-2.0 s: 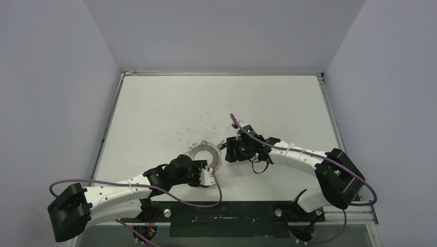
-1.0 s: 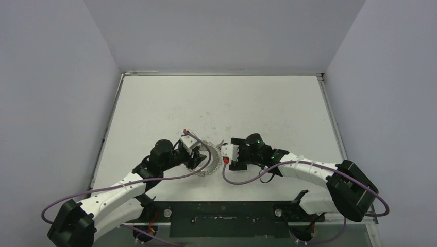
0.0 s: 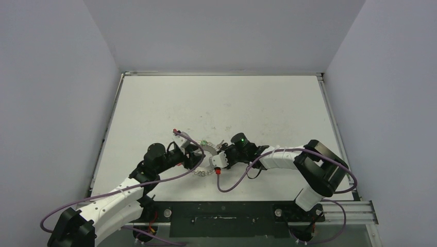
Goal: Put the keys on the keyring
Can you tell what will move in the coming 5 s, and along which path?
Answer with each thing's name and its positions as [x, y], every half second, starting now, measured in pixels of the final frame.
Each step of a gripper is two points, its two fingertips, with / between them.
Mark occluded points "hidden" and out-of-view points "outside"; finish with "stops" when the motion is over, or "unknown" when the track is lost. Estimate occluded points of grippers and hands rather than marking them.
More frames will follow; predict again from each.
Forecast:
large metal keyring disc: [204, 158] [204, 158] [204, 158] [206, 158] [208, 158] [214, 162] [219, 166] stops
key with red tag: [180, 164] [180, 164] [180, 164] hidden hidden hidden [211, 161] [207, 166] [203, 175] [208, 173] [208, 173]
robot's left gripper: [198, 147]/[205, 154] [198, 148]/[204, 155] [198, 148]/[204, 155] [197, 147]/[203, 154] [199, 146]/[205, 156] [210, 153]/[213, 163] [215, 155]/[216, 161] stops

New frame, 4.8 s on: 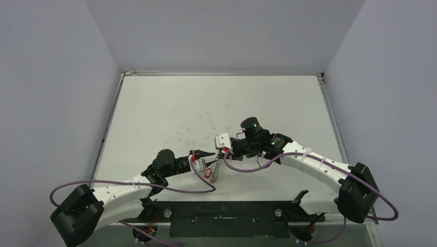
large metal keyring disc: [216, 166] [219, 166] [219, 163] [218, 165] [217, 167] [216, 168] [216, 167] [211, 163] [209, 160] [208, 163] [209, 166]
robot's left gripper: [215, 153]/[217, 159] [218, 154]/[219, 157] [218, 153]/[218, 155] [215, 156]/[216, 158] [215, 158]/[215, 159] [214, 159]/[215, 161] [213, 156]/[214, 162] [208, 155]/[210, 161] [205, 151]/[209, 159] [203, 152]/[205, 156] [207, 154]/[209, 160]
robot's right gripper: [218, 157]/[218, 156] [218, 157]/[218, 156] [220, 160]/[218, 148] [223, 157]/[222, 139] [217, 166]/[215, 156] [215, 162]/[214, 158] [213, 161]/[213, 159] [210, 156]/[210, 154] [208, 154]/[208, 152] [208, 157]/[208, 156] [208, 158]/[208, 157]

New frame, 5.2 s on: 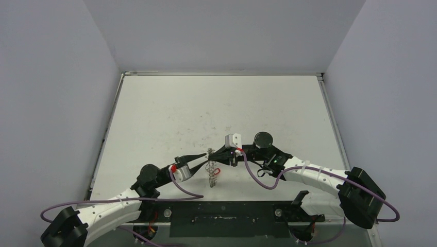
robot's right gripper: [208, 159]/[208, 157] [208, 159]/[208, 157] [210, 158]/[210, 156] [211, 160]/[210, 156] [213, 163]/[213, 153] [212, 159]/[212, 153] [214, 158]/[218, 135] [236, 133]/[255, 122] [255, 148]/[273, 148] [257, 154]/[262, 155] [254, 151]/[257, 152]

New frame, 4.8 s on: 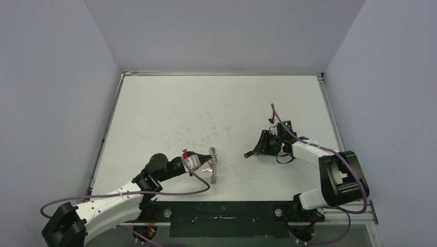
key with black tag: [251, 154] [251, 154] [251, 154] [249, 154] [248, 155] [247, 155] [249, 147] [235, 146] [224, 157] [219, 157] [216, 156]
robot's right gripper: [254, 151]/[258, 152] [255, 149]/[258, 149] [252, 148]/[257, 148] [251, 150]/[254, 150] [250, 152]/[253, 153] [250, 154]/[253, 154] [252, 149]/[253, 148] [237, 141]/[238, 140] [226, 156]/[226, 155] [217, 157]/[218, 155] [214, 155]/[215, 154]

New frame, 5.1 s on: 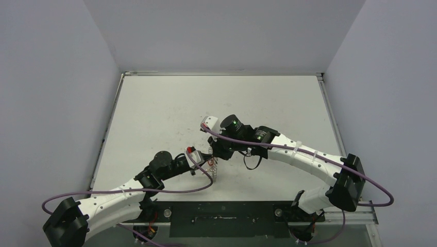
robot's right gripper: [214, 155]/[214, 153] [216, 152]/[217, 151] [218, 153]/[219, 152] [219, 156]/[228, 141] [218, 165]/[220, 147] [215, 159]/[214, 150] [215, 157]/[215, 155] [218, 154]/[218, 153] [217, 159]/[217, 157] [218, 160]/[218, 158] [219, 161]/[218, 154]

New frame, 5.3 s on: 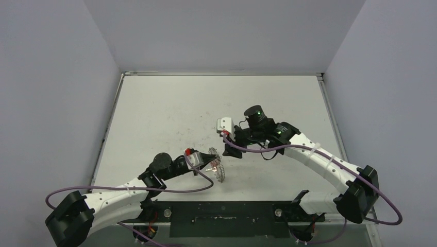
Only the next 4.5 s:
robot's right gripper: [222, 154]/[222, 142] [219, 157]/[217, 148] [216, 155]/[216, 152] [217, 154]/[216, 152] [216, 155]/[216, 154] [217, 157]/[217, 156] [216, 159]/[216, 157] [217, 159]/[217, 157] [218, 150]/[220, 139] [215, 158]/[214, 149]

